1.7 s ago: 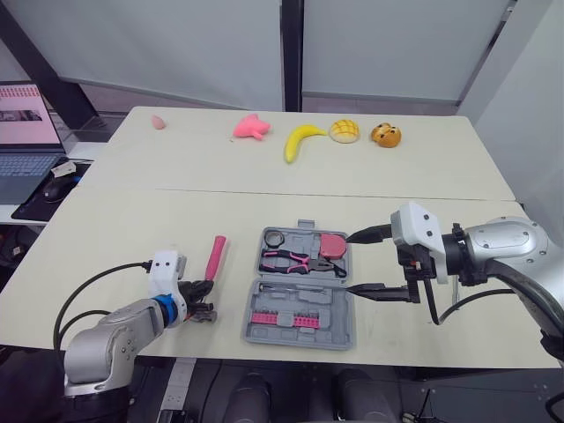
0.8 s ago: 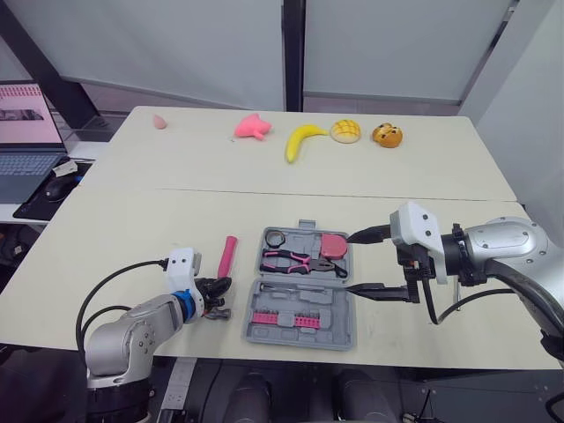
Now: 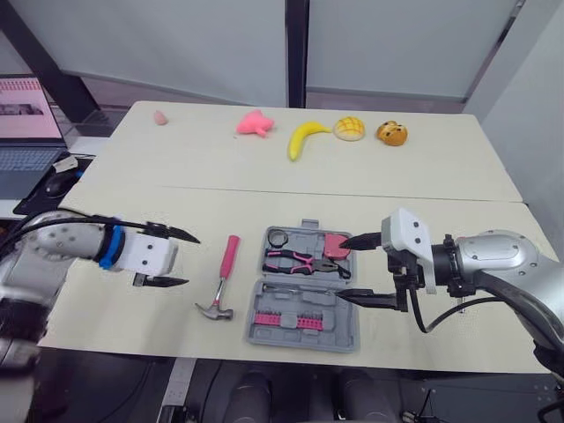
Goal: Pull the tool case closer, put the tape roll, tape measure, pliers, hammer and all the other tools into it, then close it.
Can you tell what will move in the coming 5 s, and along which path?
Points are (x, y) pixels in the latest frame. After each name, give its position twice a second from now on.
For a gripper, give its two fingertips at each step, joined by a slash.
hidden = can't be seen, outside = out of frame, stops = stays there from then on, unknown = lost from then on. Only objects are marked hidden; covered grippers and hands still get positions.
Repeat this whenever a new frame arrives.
pink-handled hammer: (223, 276) (223, 276) (220, 276) (216, 273) (211, 270) (210, 267) (204, 269) (193, 274) (191, 278) (197, 281) (198, 279)
left gripper: (201, 242)/(189, 281) (228, 274)/(202, 281) (224, 288)/(209, 285) (218, 286)/(210, 285) (216, 286)/(208, 285) (219, 278)/(212, 281) (217, 266)/(216, 272) (203, 256)/(210, 261) (196, 255)/(205, 259) (195, 258)/(208, 260) (191, 258)/(216, 257)
right gripper: (338, 246)/(335, 293) (333, 252)/(328, 300) (334, 256)/(329, 305) (335, 259)/(330, 307) (335, 263)/(330, 310) (327, 263)/(322, 310) (320, 261)/(315, 309) (315, 257)/(309, 304) (309, 252)/(303, 299) (306, 249)/(299, 294) (311, 249)/(304, 293)

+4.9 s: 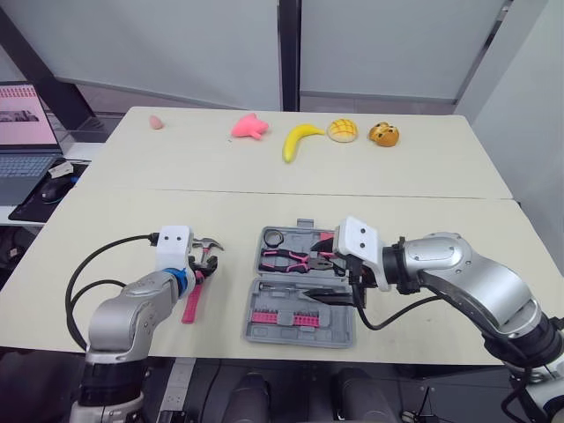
pink-handled hammer: (198, 279) (198, 279) (198, 279) (194, 280) (212, 281) (249, 283) (285, 300) (290, 308) (294, 306) (299, 305) (301, 304)
left gripper: (190, 258)/(215, 258) (193, 257)/(218, 255) (195, 258)/(209, 258) (195, 259)/(203, 259) (221, 263)/(228, 267) (270, 271)/(272, 281) (311, 297)/(311, 307) (316, 306)/(317, 315) (319, 304)/(320, 314) (323, 303)/(323, 313) (324, 299)/(323, 306)
right gripper: (310, 249)/(303, 293) (314, 250)/(307, 294) (317, 250)/(310, 294) (317, 250)/(310, 294) (327, 252)/(320, 295) (345, 255)/(337, 297) (371, 269)/(363, 310) (376, 272)/(368, 314) stops

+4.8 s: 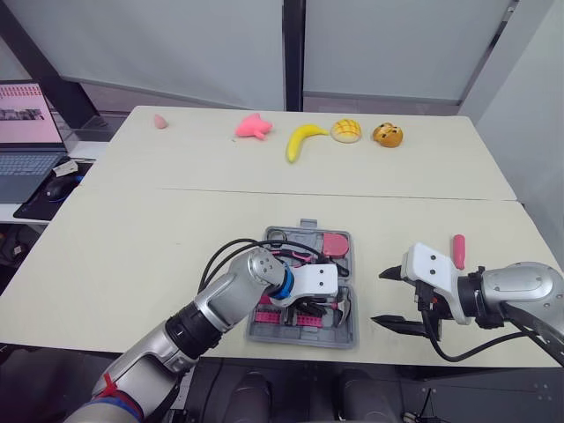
left gripper: (325, 302)/(325, 312) (322, 294)/(321, 298) (307, 298)/(306, 302) (302, 300)/(301, 304) (302, 295)/(301, 299) (294, 263)/(293, 267) (204, 256)/(213, 263) (154, 283)/(182, 298) (183, 266)/(205, 294) (228, 235)/(237, 280) (255, 226)/(257, 279)
right gripper: (378, 277)/(370, 318) (379, 272)/(370, 314) (378, 271)/(370, 313) (378, 271)/(370, 313) (378, 270)/(370, 312) (377, 261)/(368, 303) (467, 243)/(435, 268) (522, 283)/(482, 298) (505, 285)/(476, 293) (473, 274)/(458, 276) (459, 267)/(449, 266)

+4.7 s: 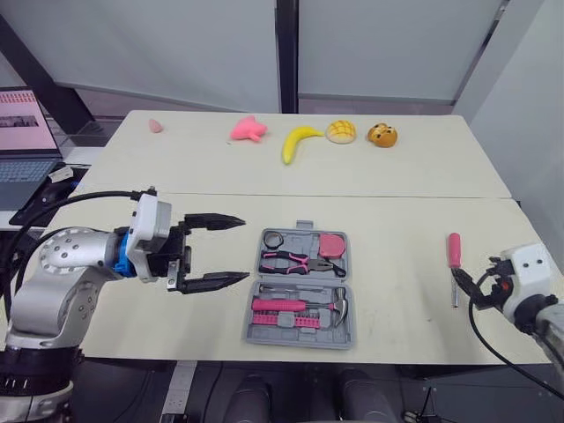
pink-handled screwdriver: (456, 266) (454, 265) (452, 263) (429, 264) (401, 266) (333, 307) (306, 328) (300, 333) (295, 333) stops
left gripper: (246, 223)/(250, 274) (261, 227)/(261, 282) (276, 232)/(271, 289) (257, 246)/(253, 300) (229, 263)/(228, 311) (213, 297)/(206, 349) (211, 305)/(198, 357) (209, 308)/(196, 361) (210, 308)/(198, 361) (212, 307)/(201, 360) (214, 305)/(204, 357)
right gripper: (461, 270)/(451, 269) (458, 265)/(448, 264) (455, 260)/(445, 259) (429, 259)/(421, 263) (397, 260)/(391, 269) (329, 302)/(326, 313) (301, 323)/(299, 333) (297, 328)/(294, 338) (290, 328)/(288, 338) (284, 325)/(282, 333) (278, 319)/(277, 325)

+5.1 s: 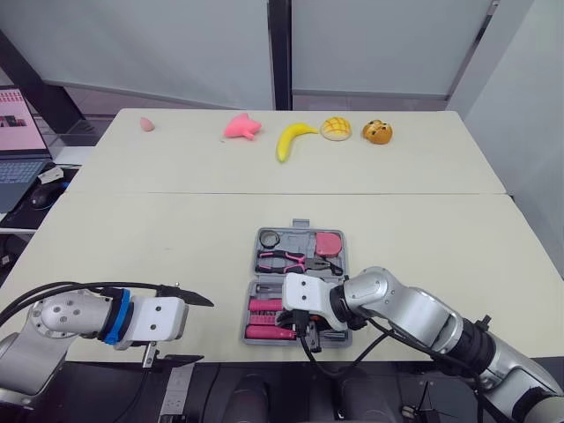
pink-handled hammer: (300, 304) (300, 304) (300, 304) (300, 304) (300, 304) (299, 308) (297, 315) stops
pink-handled screwdriver: (292, 333) (292, 333) (292, 333) (292, 333) (292, 333) (293, 338) (292, 345) stops
black tape roll: (274, 239) (274, 239) (274, 239) (274, 239) (274, 239) (270, 243) (268, 247) stops
left gripper: (214, 305)/(204, 357) (215, 291)/(214, 340) (225, 280)/(226, 309) (241, 273)/(241, 276) (257, 273)/(257, 276) (259, 281)/(259, 282) (258, 286)/(258, 288) (263, 296)/(263, 298) (272, 310)/(272, 313) (282, 324)/(282, 328) (287, 331)/(287, 334)
right gripper: (277, 318)/(276, 323) (282, 316)/(281, 320) (315, 298)/(315, 301) (355, 275)/(355, 277) (344, 279)/(344, 281) (340, 281)/(340, 283) (339, 286)/(339, 288) (347, 287)/(347, 290) (359, 286)/(359, 289) (371, 285)/(371, 287) (369, 278)/(369, 281)

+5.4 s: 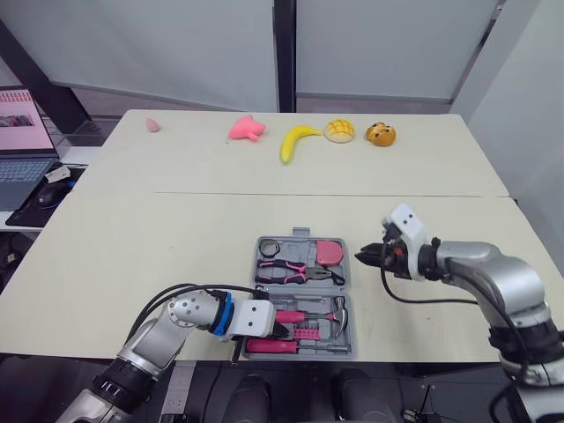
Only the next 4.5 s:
grey tool case: (298, 299) (298, 299) (295, 300) (291, 300) (286, 300) (285, 298) (286, 299) (289, 311) (293, 325) (293, 328)
black tape roll: (268, 249) (268, 249) (263, 250) (257, 251) (248, 252) (243, 250) (244, 256) hidden hidden hidden
pink tape measure: (328, 253) (328, 253) (323, 253) (317, 252) (311, 249) (309, 246) (316, 251) hidden hidden hidden
pink and black pliers: (290, 272) (290, 272) (286, 273) (281, 275) (275, 276) (272, 275) (275, 277) hidden hidden hidden
left gripper: (289, 331)/(289, 335) (289, 331)/(289, 335) (287, 334)/(287, 337) (284, 336)/(284, 340) (282, 338)/(281, 342) (282, 338)/(281, 342) (285, 337)/(284, 341) (235, 316)/(234, 319) (171, 290)/(171, 293) (154, 287)/(154, 290)
right gripper: (355, 254)/(355, 256) (337, 249)/(338, 252) (324, 249)/(322, 252) (314, 249)/(309, 252) (312, 247)/(303, 250) (310, 239)/(299, 247) (308, 235)/(297, 255) (333, 254)/(330, 288) (365, 278)/(372, 326) (409, 267)/(422, 316)

